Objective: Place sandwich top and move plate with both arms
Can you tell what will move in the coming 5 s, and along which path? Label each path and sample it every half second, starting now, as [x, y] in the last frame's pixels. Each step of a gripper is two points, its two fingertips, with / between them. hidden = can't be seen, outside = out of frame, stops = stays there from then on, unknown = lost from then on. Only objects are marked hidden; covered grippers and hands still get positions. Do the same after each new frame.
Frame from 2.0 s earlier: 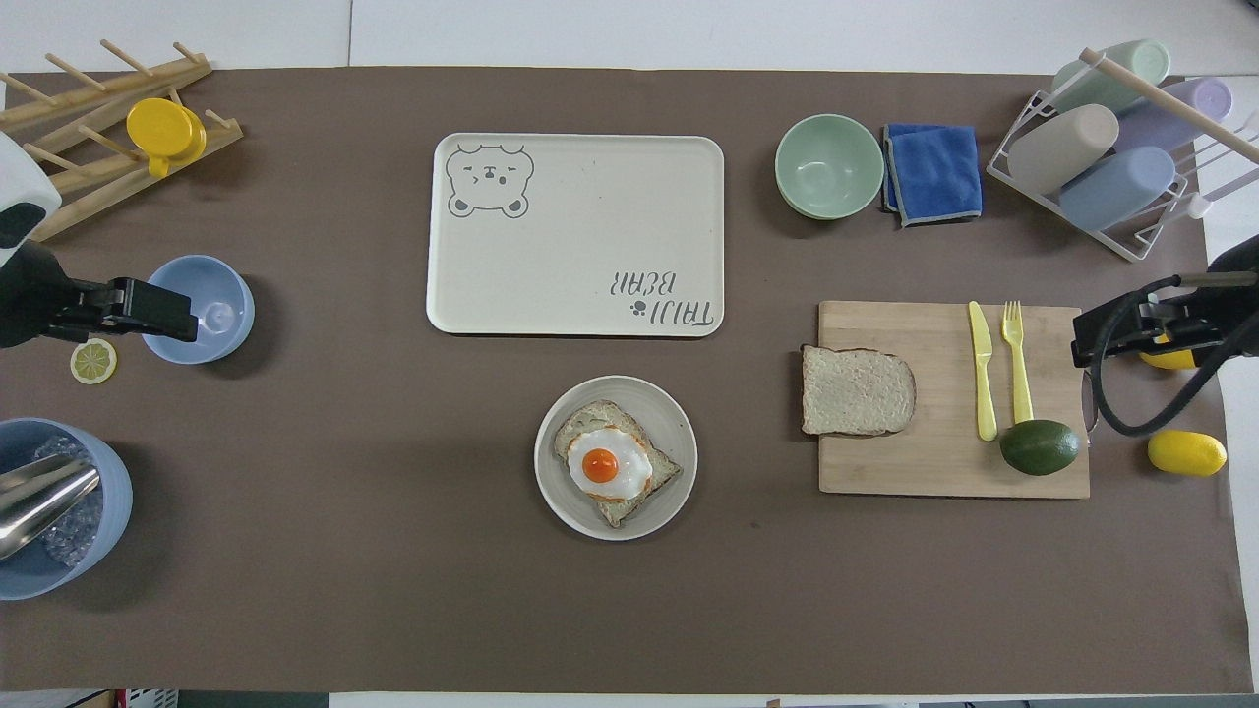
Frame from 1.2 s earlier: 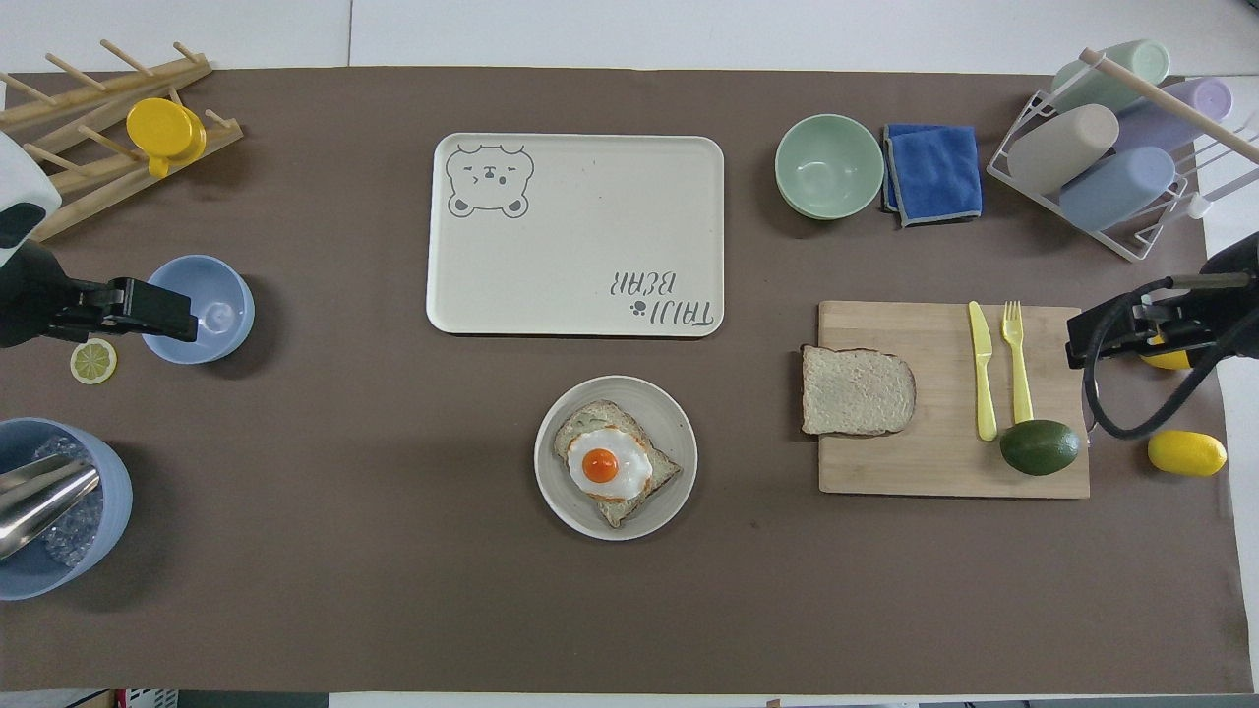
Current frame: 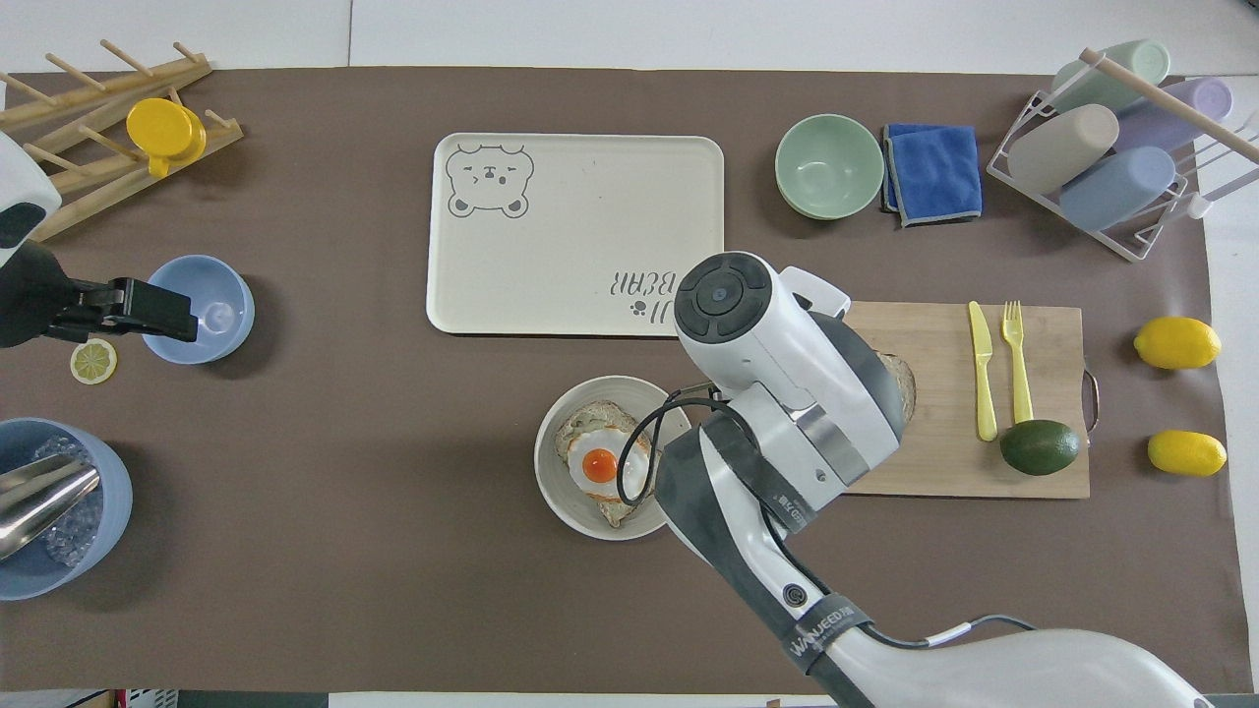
plain bread slice: [858, 391] [858, 391] [858, 391] [858, 391] [858, 391] [823, 398] [678, 433] [612, 466] [611, 468] [610, 474] hidden
robot's right gripper: [832, 397]/[756, 412] [838, 387]/[767, 402] [851, 377]/[782, 392] [860, 385]/[792, 400] [844, 391]/[809, 399] [821, 396]/[810, 398] [684, 435]/[676, 439] [616, 471]/[608, 475] [608, 467]/[600, 470] [601, 474]/[569, 484] [656, 425]/[588, 440]

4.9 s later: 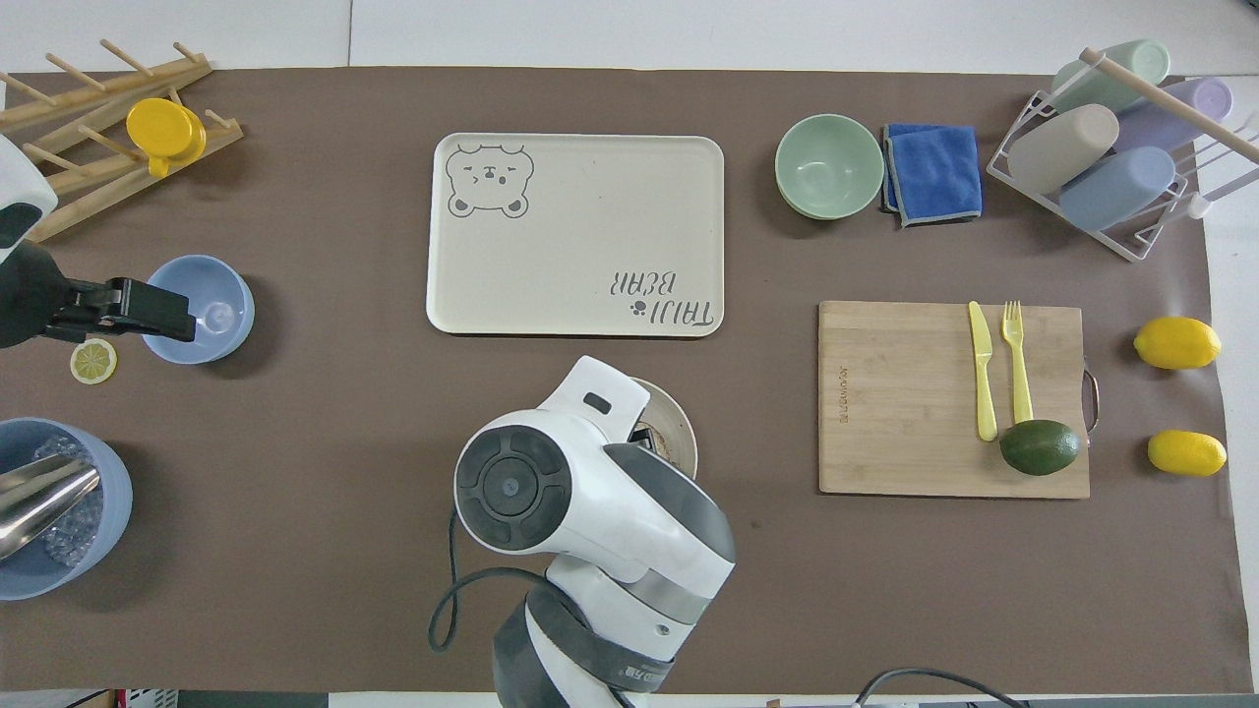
robot's left gripper: [183, 326]/[78, 329] [177, 329]/[74, 333] [298, 363]/[207, 366] [463, 405]/[385, 406] [522, 438]/[453, 438] [536, 454]/[484, 455] [549, 454]/[501, 457] [552, 455]/[512, 458] [550, 456]/[517, 458] [550, 455]/[522, 457] [545, 458]/[537, 459]
robot's right gripper: [629, 442]/[564, 458] [808, 377]/[718, 386] [1016, 364]/[904, 365] [1096, 356]/[981, 359] [1136, 361]/[1021, 368] [1152, 354]/[1039, 360] [1172, 353]/[1059, 357] [1186, 354]/[1071, 356] stops

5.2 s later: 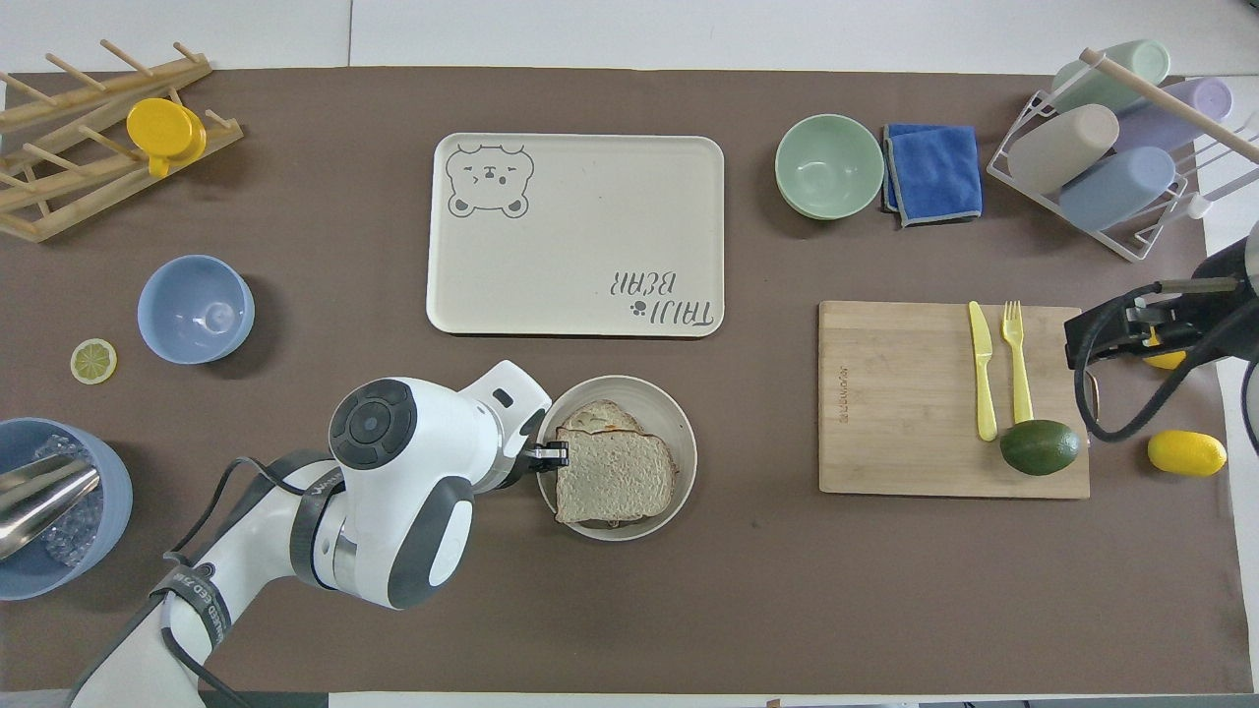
plain bread slice: [614, 476] [597, 461] [574, 411] [564, 310] [574, 244] stops
round white plate: [616, 458] [599, 445] [578, 396] [570, 296] [578, 230] stops
bread slice with fried egg: [616, 462] [598, 451] [576, 402] [568, 303] [577, 238] stops
robot's left gripper: [544, 458]/[541, 458] [525, 446]/[523, 446] [497, 403]/[494, 403] [480, 302]/[477, 303] [504, 238]/[502, 239] [503, 230]/[501, 230] [502, 232]/[499, 233] [490, 219]/[449, 230] [412, 195]/[348, 209] [285, 180]/[208, 199] [181, 234]/[81, 252]

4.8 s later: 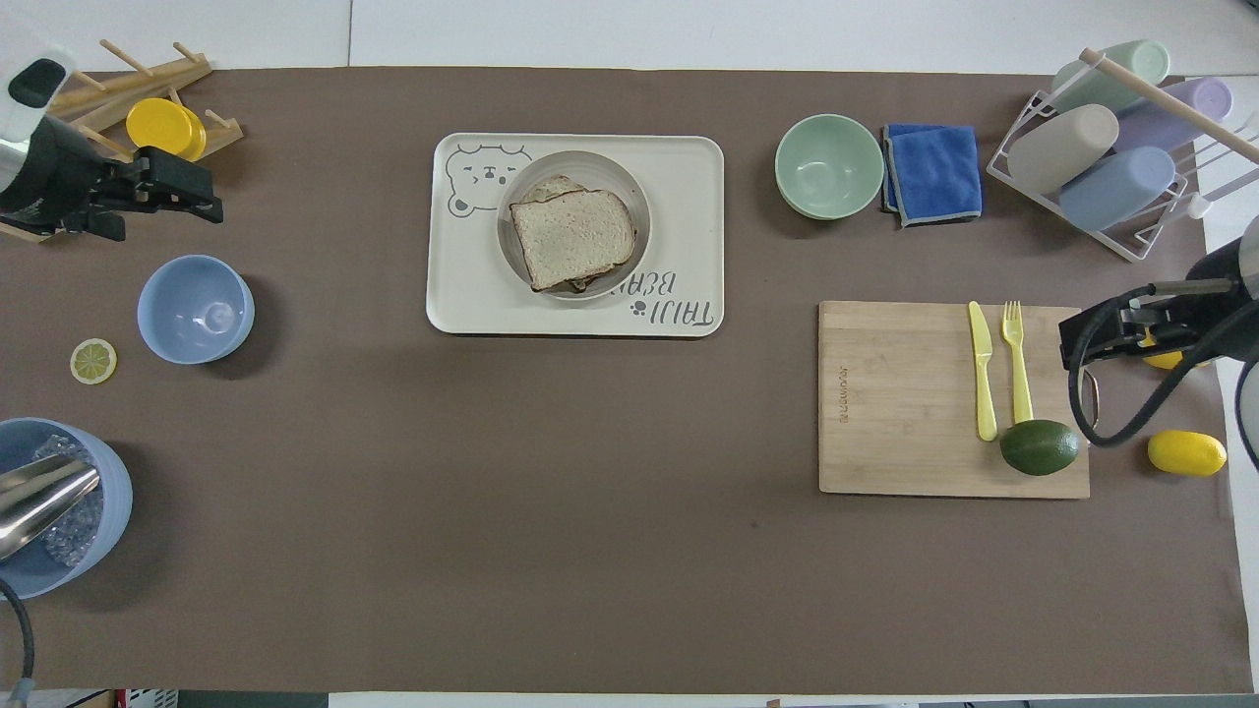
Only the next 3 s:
robot's left gripper: [213, 205]/[121, 223] [171, 298]/[67, 315] [181, 329]/[77, 341] [169, 347]/[58, 354] [186, 343]/[79, 350] [183, 337]/[77, 346] [179, 335]/[74, 344]

